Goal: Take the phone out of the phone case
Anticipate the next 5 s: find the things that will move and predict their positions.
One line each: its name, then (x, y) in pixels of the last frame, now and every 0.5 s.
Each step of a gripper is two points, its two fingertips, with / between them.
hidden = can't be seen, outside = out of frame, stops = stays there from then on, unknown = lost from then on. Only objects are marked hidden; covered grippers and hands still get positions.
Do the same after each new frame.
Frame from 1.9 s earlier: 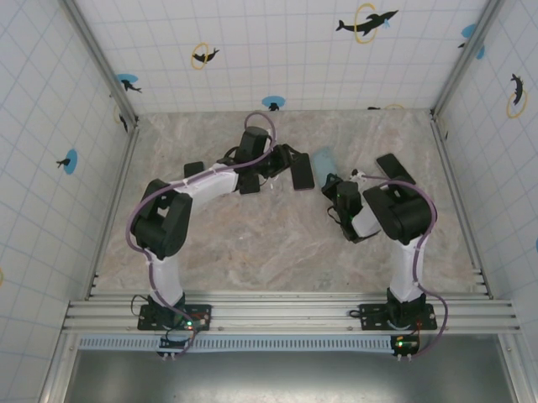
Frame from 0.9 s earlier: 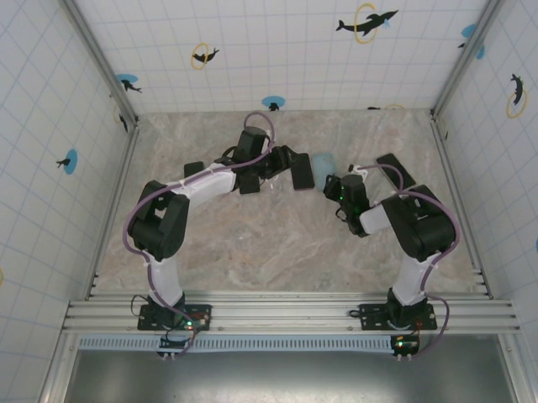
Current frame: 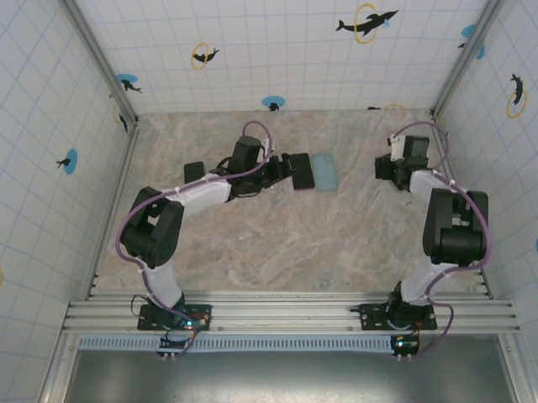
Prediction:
black smartphone: (396, 171) (396, 171) (396, 171) (393, 173) (389, 175) (387, 176) (386, 179) (359, 170) (352, 172) (346, 173) (340, 172)
clear phone case with white ring: (396, 171) (396, 171) (396, 171) (393, 173) (389, 175) (387, 176) (386, 179) (359, 170) (352, 172) (346, 173) (340, 172)
robot's left gripper: (286, 175)/(302, 166) (286, 179)/(302, 170) (285, 184)/(301, 175) (284, 186)/(301, 178) (285, 187)/(301, 179) (286, 186)/(302, 177) (292, 181)/(308, 173) (317, 160)/(333, 155) (326, 162)/(340, 159) (334, 162)/(340, 161) (337, 162)/(339, 161)
robot's right gripper: (375, 164)/(398, 161) (382, 174)/(408, 170) (380, 170)/(405, 166) (377, 176)/(402, 170) (377, 181)/(397, 177) (378, 184)/(397, 180) (374, 181)/(392, 184) (349, 174)/(363, 175) (335, 182)/(349, 179) stops

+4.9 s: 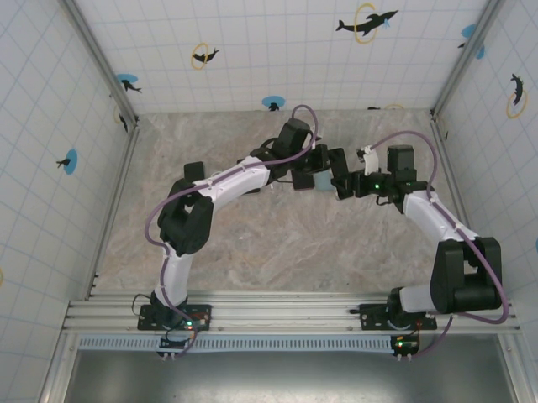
black smartphone: (340, 174) (339, 165) (332, 142) (336, 136) (337, 133) (337, 132) (337, 131) (331, 137) (325, 144) (317, 151) (309, 162)
clear phone case with white ring: (340, 174) (339, 165) (332, 142) (336, 136) (337, 133) (337, 132) (337, 131) (331, 137) (325, 144) (317, 151) (309, 161)
robot's left gripper: (336, 163)/(338, 162) (334, 154)/(336, 153) (324, 133)/(325, 132) (326, 126)/(327, 124) (329, 126)/(329, 124) (329, 125)/(330, 123) (328, 123)/(329, 121) (330, 124)/(330, 122) (325, 128)/(326, 126) (313, 140)/(313, 141) (308, 152)/(309, 154)
robot's right gripper: (332, 180)/(347, 176) (339, 175)/(356, 172) (339, 171)/(343, 173) (341, 161)/(341, 163) (340, 161)/(340, 161) (341, 158)/(341, 159) (340, 157)/(340, 158) (342, 160)/(343, 160) (346, 168)/(351, 166) (336, 178)/(342, 168) (316, 191)/(318, 183)

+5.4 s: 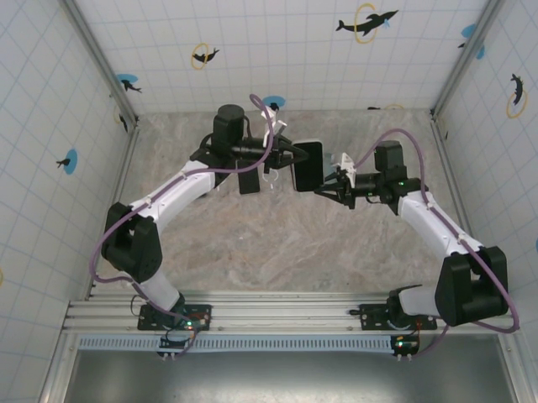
black smartphone: (308, 166) (308, 168) (308, 167) (308, 166) (308, 165) (308, 165) (309, 163) (311, 160) (316, 167) (323, 192) (317, 170)
clear phone case with white ring: (308, 165) (308, 167) (308, 166) (308, 165) (308, 164) (308, 164) (309, 162) (311, 159) (316, 166) (323, 191) (317, 170)
robot's left gripper: (308, 155)/(308, 157) (307, 157)/(307, 158) (307, 156)/(307, 157) (307, 154)/(307, 156) (307, 153)/(307, 155) (307, 153)/(307, 155) (310, 156)/(310, 158) (312, 153)/(313, 155) (314, 152)/(314, 154) (326, 189)/(325, 190) (313, 155)/(314, 155)
robot's right gripper: (314, 191)/(315, 185) (313, 195)/(314, 189) (314, 196)/(314, 192) (314, 196)/(314, 191) (313, 195)/(314, 190) (312, 193)/(312, 190) (314, 192)/(314, 189) (317, 183)/(318, 180) (320, 179)/(321, 176) (324, 154)/(324, 154) (338, 163)/(345, 157)

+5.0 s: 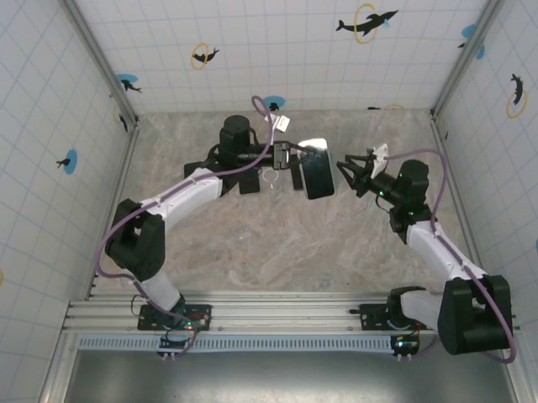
black smartphone: (317, 170) (318, 157) (316, 154) (313, 154) (310, 154) (312, 154) (309, 155) (309, 154) (309, 152) (310, 151) (315, 151)
clear phone case with white ring: (317, 170) (318, 157) (316, 154) (313, 155) (310, 155) (312, 156) (309, 157) (309, 156) (309, 154) (310, 153) (315, 153)
robot's left gripper: (313, 155)/(314, 156) (311, 145)/(311, 144) (310, 143)/(310, 142) (308, 142)/(308, 141) (306, 142)/(306, 140) (307, 141)/(308, 140) (304, 143)/(304, 142) (303, 143)/(304, 141) (303, 140)/(303, 139) (303, 140)/(303, 139) (311, 140)/(311, 139)
robot's right gripper: (338, 163)/(345, 157) (343, 170)/(347, 170) (341, 168)/(344, 169) (335, 168)/(338, 169) (330, 167)/(335, 168) (334, 167)/(338, 169) (332, 171)/(335, 173) (337, 172)/(339, 174) (335, 172)/(336, 174) (331, 174)/(332, 176) (326, 171)/(326, 173)

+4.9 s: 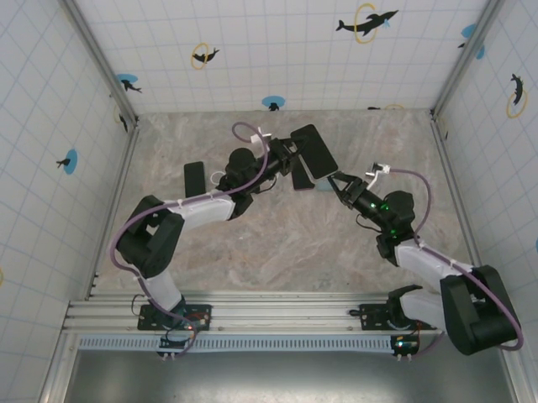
black smartphone: (314, 151) (318, 150) (327, 148) (340, 143) (340, 143) (339, 144) (339, 144) (342, 144) (345, 145) (348, 154) (353, 163)
clear phone case with white ring: (314, 153) (318, 152) (327, 149) (340, 144) (340, 145) (339, 146) (339, 146) (344, 147) (360, 152) (386, 159) (396, 163)
robot's left gripper: (308, 140)/(308, 139) (313, 139)/(313, 138) (313, 149)/(315, 138) (328, 170)/(330, 159) (331, 170)/(332, 161) (335, 168)/(336, 161) (337, 165)/(338, 162) (339, 163)/(339, 162) (340, 161)/(340, 160) (344, 173)/(345, 172) (355, 172)/(355, 171)
robot's right gripper: (328, 172)/(328, 175) (326, 167)/(326, 168) (334, 164)/(333, 165) (343, 160)/(343, 161) (343, 160)/(343, 161) (340, 162)/(340, 163) (341, 162)/(341, 163) (346, 167)/(346, 168) (361, 169)/(361, 171) (390, 170)/(392, 172) (393, 178)/(395, 179)

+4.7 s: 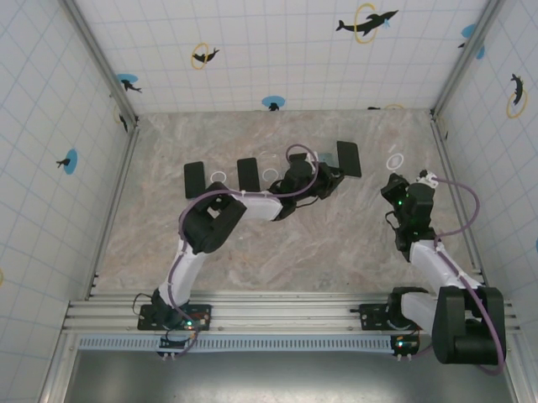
black smartphone: (349, 160) (356, 164) (358, 163) (358, 164) stops
clear phone case with white ring: (395, 160) (396, 165) (394, 171) (393, 175) (392, 176) (392, 169) (389, 164) (387, 159) (383, 156) (380, 161) (378, 165)
robot's left gripper: (347, 173)/(347, 172) (354, 178)/(355, 176) (358, 176)/(359, 175) (353, 183)/(358, 177) (350, 182)/(357, 176) (349, 170)/(359, 164) (317, 165)/(330, 157) (296, 167)/(310, 158) (294, 168)/(308, 159) stops
robot's right gripper: (392, 174)/(394, 176) (394, 178)/(395, 179) (392, 183)/(393, 184) (391, 187)/(393, 189) (389, 190)/(390, 191) (390, 182)/(391, 183) (385, 162)/(386, 165) (378, 159)/(379, 161) (383, 163)/(384, 165) (381, 172)/(383, 175) (388, 174)/(394, 180)

